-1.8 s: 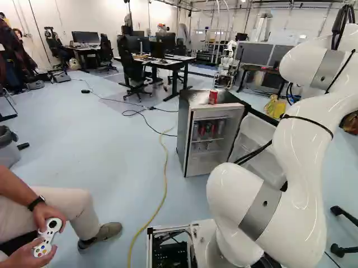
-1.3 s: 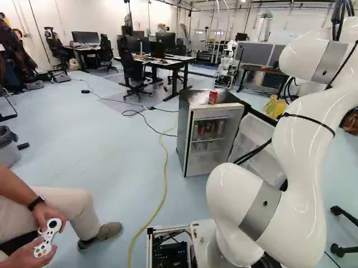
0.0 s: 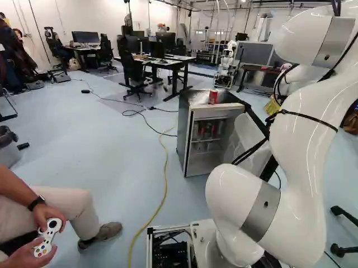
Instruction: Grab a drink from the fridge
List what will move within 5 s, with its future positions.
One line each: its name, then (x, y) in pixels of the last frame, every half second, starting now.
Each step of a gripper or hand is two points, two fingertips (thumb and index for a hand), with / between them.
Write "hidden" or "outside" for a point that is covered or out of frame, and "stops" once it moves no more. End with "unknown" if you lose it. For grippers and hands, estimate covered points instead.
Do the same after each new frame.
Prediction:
black mini fridge door: (253, 150) (246, 151) (238, 151) (232, 152) (227, 152) (224, 152) (221, 152) (219, 151) (218, 150) stops
robot's right gripper: (268, 132)/(294, 141) (262, 133)/(289, 143) (256, 135)/(283, 144) (250, 137)/(277, 146) (243, 139)/(270, 147) (235, 139)/(262, 146) (228, 138)/(254, 144) (221, 135)/(246, 140) (217, 130)/(241, 134) (214, 126)/(237, 129) (212, 124)/(235, 127)

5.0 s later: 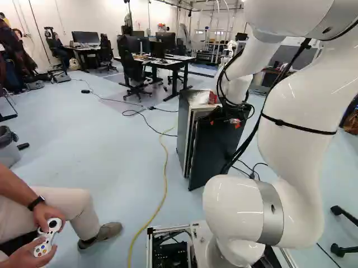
human hand on the right: (46, 231)/(61, 231) (47, 230)/(61, 231) (47, 230)/(61, 231) (47, 231)/(61, 231) (47, 231)/(61, 231) (47, 231)/(61, 231) (45, 231)/(61, 231) (41, 232)/(61, 231) stops
robot's right gripper: (212, 124)/(235, 127) (212, 126)/(234, 129) (210, 126)/(232, 128) (208, 124)/(229, 126) (206, 122)/(227, 124) (204, 120)/(224, 122) (203, 118)/(222, 120) (203, 119)/(223, 120) (202, 121)/(223, 123) (201, 118)/(222, 120) (202, 110)/(223, 112)

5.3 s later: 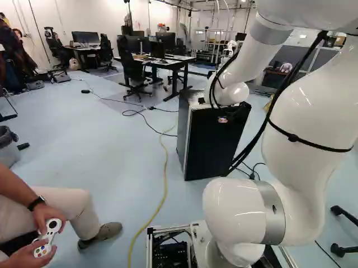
human hand on the left: (48, 241)/(55, 246) (46, 241)/(55, 246) (45, 239)/(55, 246) (44, 238)/(55, 246) (44, 239)/(55, 246) (43, 241)/(55, 247) (39, 248)/(55, 247) (40, 248)/(54, 246) (42, 248)/(54, 247) (40, 246)/(50, 245) (32, 241)/(41, 240)
human hand on the right: (43, 233)/(61, 231) (43, 234)/(61, 230) (43, 234)/(60, 230) (44, 233)/(60, 230) (45, 233)/(60, 231) (45, 232)/(61, 232) (44, 232)/(61, 232) (44, 232)/(61, 232) (44, 233)/(61, 232) (41, 230)/(57, 230) (35, 225)/(48, 226)
robot's right gripper: (202, 102)/(223, 105) (202, 94)/(223, 96) (202, 93)/(223, 95) (203, 98)/(222, 100) (204, 100)/(223, 102) (205, 98)/(223, 100) (205, 96)/(223, 98) (209, 97)/(218, 97) (211, 93)/(217, 94) (211, 89)/(218, 90) (210, 90)/(217, 90)

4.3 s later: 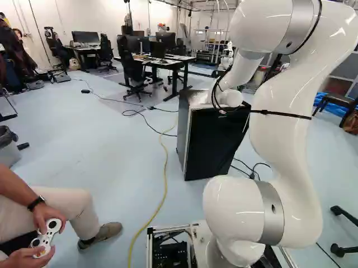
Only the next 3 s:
human hand on the left: (44, 248)/(54, 247) (36, 243)/(45, 242) (27, 239)/(36, 238) (19, 232)/(28, 231) (11, 215)/(21, 217) outside outside
human hand on the right: (44, 233)/(61, 232) (37, 227)/(52, 228) (31, 222)/(43, 224) (24, 215)/(34, 218) (15, 203)/(24, 207) outside outside
robot's right gripper: (211, 90)/(218, 91) (211, 89)/(218, 90) (209, 90)/(216, 91) (204, 93)/(212, 93) (199, 98)/(207, 99) (195, 107)/(203, 107) (193, 114)/(201, 114)

